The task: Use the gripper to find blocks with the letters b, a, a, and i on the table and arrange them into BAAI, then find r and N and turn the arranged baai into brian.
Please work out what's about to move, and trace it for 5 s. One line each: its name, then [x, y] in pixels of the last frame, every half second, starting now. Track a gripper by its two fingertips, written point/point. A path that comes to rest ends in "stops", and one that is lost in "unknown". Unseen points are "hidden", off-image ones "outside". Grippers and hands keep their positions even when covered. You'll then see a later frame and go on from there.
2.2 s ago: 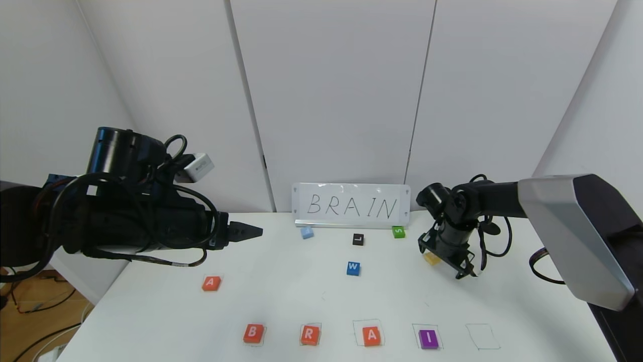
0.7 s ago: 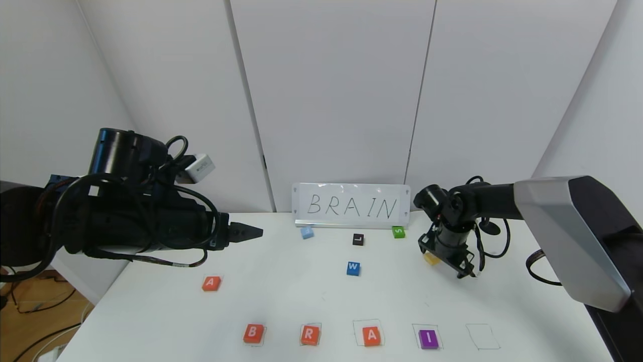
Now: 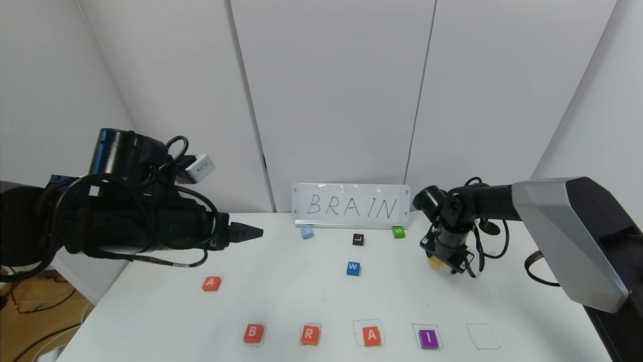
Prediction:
yellow letter N block: [436, 261] [439, 263] [443, 264] [446, 265] [451, 265] [468, 280] [489, 301] [492, 325] [489, 332] hidden hidden
robot's right gripper: [430, 261]/[452, 277] [435, 265]/[445, 272] [436, 266]/[446, 273] [441, 267]/[452, 274] [446, 265]/[458, 272] [453, 274]/[467, 280] [483, 303]/[500, 307] [491, 332]/[507, 333] [488, 339]/[503, 339] [490, 350]/[505, 350] [489, 349]/[503, 348]

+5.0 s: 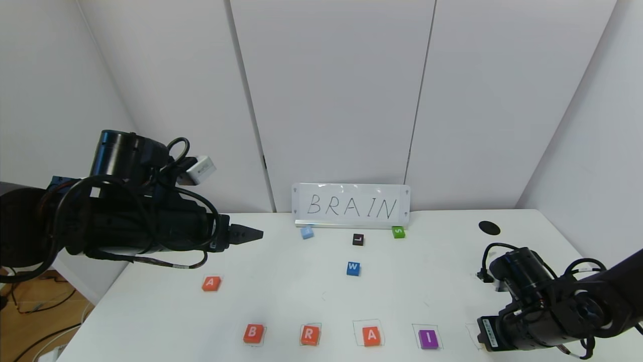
robot's left gripper: [217, 231]/[260, 236] [217, 232]/[260, 237] [217, 232]/[260, 237] [217, 232]/[260, 237] [217, 232]/[260, 237] [217, 231]/[260, 236] [215, 229]/[259, 234] [189, 226]/[238, 235] [122, 244]/[181, 259] [10, 286]/[82, 313] outside
robot's right gripper: [489, 349]/[503, 348] [484, 347]/[498, 347] [483, 348]/[497, 348] [482, 347]/[499, 347] [472, 346]/[508, 346] [469, 345]/[513, 344] [476, 332]/[524, 332] [502, 317]/[557, 318] [577, 327]/outside outside outside

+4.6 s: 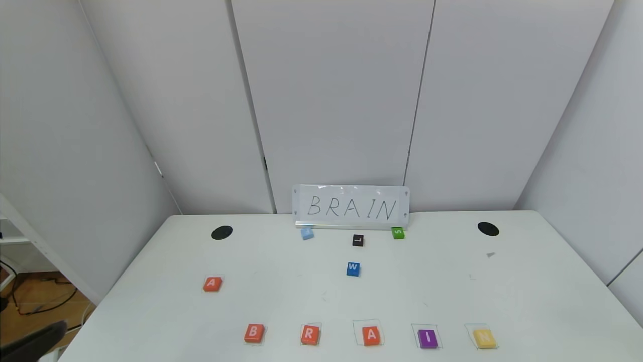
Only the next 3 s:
robot's left gripper: outside/[55, 329] outside outside outside outside outside outside

